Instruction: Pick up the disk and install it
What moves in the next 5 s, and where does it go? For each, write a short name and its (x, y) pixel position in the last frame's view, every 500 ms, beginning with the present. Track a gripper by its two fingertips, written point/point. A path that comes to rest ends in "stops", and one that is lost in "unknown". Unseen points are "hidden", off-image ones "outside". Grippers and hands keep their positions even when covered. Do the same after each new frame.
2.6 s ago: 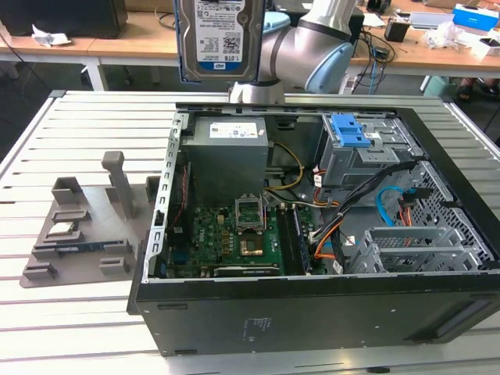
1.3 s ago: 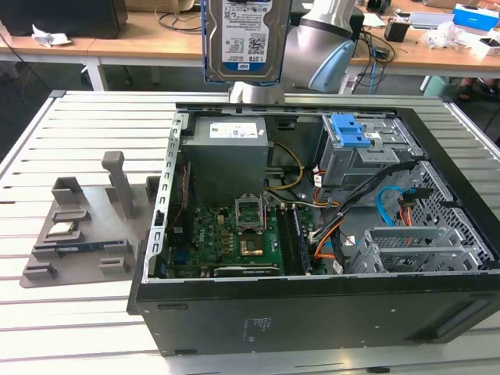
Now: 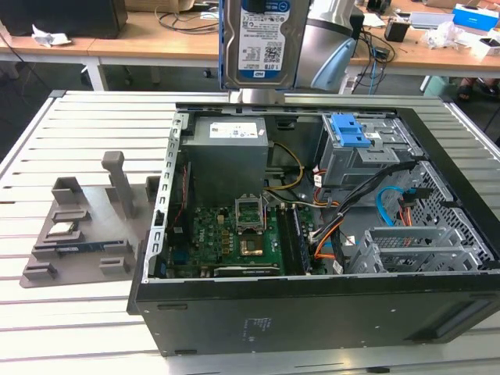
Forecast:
hard disk in blue caddy: (263, 32) (264, 34) (265, 36) (265, 38) (266, 40) (267, 43) (268, 46) (269, 48) (270, 51) (271, 57) (274, 67)
black two-finger gripper: (254, 12)/(253, 5) (254, 14)/(254, 6) (255, 15)/(254, 8) (256, 18)/(254, 10) (257, 21)/(255, 13) (258, 24)/(257, 16) (259, 27)/(258, 18) (260, 30)/(258, 21) (261, 32)/(259, 24) (262, 39)/(261, 30) (264, 50)/(262, 40)

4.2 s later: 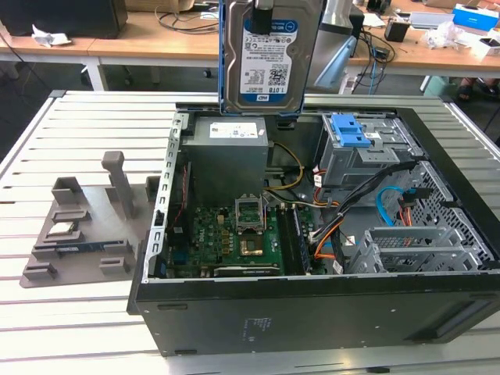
hard disk in blue caddy: (270, 52) (273, 62) (275, 68) (276, 71) (277, 77) (278, 82) (280, 87) (281, 93) (282, 97) (284, 103) (285, 110)
black two-finger gripper: (261, 34)/(259, 25) (263, 44)/(261, 35) (264, 51)/(262, 42) (265, 55)/(262, 45) (266, 60)/(263, 50) (267, 65)/(264, 55) (268, 71)/(265, 60) (269, 77)/(266, 66) (269, 81)/(267, 70) (270, 87)/(268, 75) (272, 95)/(270, 83)

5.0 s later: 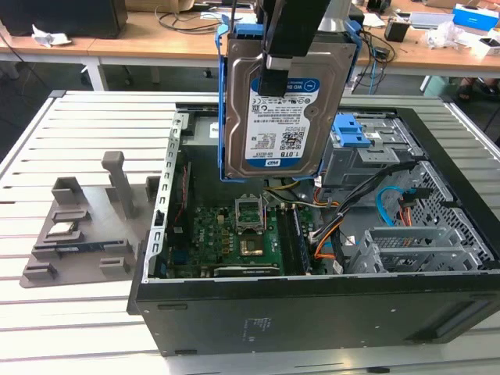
hard disk in blue caddy: (285, 110) (286, 115) (287, 121) (288, 126) (290, 132) (291, 141) (291, 153) (297, 163) (312, 168) (328, 174) (338, 177)
black two-finger gripper: (272, 95)/(270, 83) (273, 101)/(270, 88) (274, 107)/(271, 93) (274, 112)/(272, 98) (276, 119)/(273, 105) (277, 128)/(273, 113) (277, 141)/(274, 126) (284, 152)/(281, 136) (302, 159)/(298, 143) (320, 167)/(314, 150) (332, 170)/(326, 152)

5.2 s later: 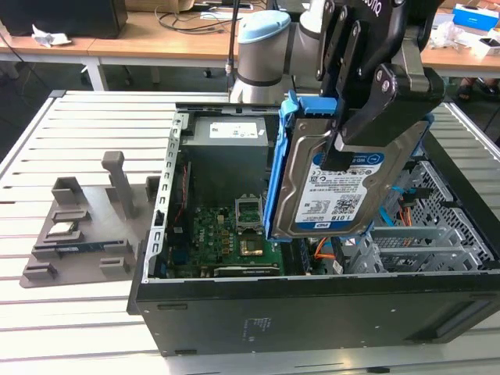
hard disk in blue caddy: (341, 177) (344, 177) (348, 177) (357, 177) (368, 177) (380, 177) (388, 177) (396, 177) (404, 177) (407, 179) (409, 181)
black two-finger gripper: (335, 170)/(329, 152) (338, 170)/(332, 153) (342, 170)/(336, 153) (352, 170)/(345, 153) (364, 170)/(357, 153) (378, 170)/(370, 153) (387, 171)/(379, 153) (396, 171)/(387, 154) (404, 171)/(396, 154) (408, 173)/(399, 156) (410, 175)/(401, 158)

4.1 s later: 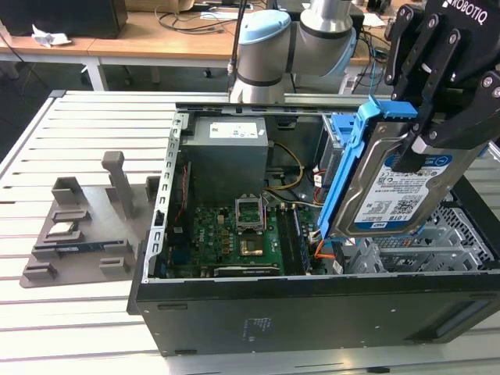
hard disk in blue caddy: (405, 177) (407, 179) (409, 181) (411, 183) (413, 184) (415, 187) (420, 189) (431, 188) (443, 187) (455, 187) (458, 187)
black two-finger gripper: (406, 171)/(398, 154) (408, 173)/(400, 156) (411, 175)/(402, 158) (413, 177)/(403, 160) (415, 179)/(405, 162) (417, 182)/(408, 165) (422, 183)/(413, 167) (435, 183)/(425, 166) (448, 182)/(437, 166) (460, 181)/(449, 165) (464, 181)/(453, 165)

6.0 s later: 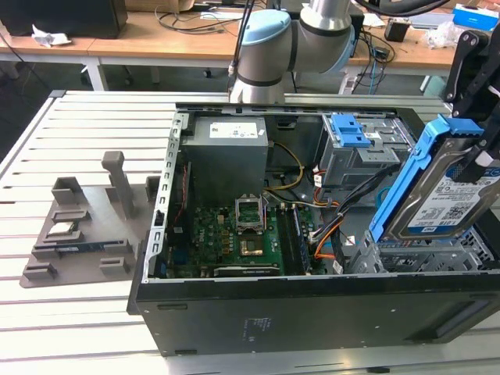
hard disk in blue caddy: (459, 187) (459, 189) (460, 190) (462, 190) (459, 192) (454, 198) (449, 205) (445, 209) (442, 212) (438, 216) (436, 219)
black two-finger gripper: (465, 181)/(454, 165) (465, 184)/(454, 167) (466, 185)/(455, 169) (467, 186)/(456, 169) (465, 188)/(454, 172) (459, 195)/(448, 179) (452, 202)/(442, 186) (449, 206)/(439, 191) (445, 210)/(435, 195) (441, 215)/(432, 200) (439, 218)/(429, 203)

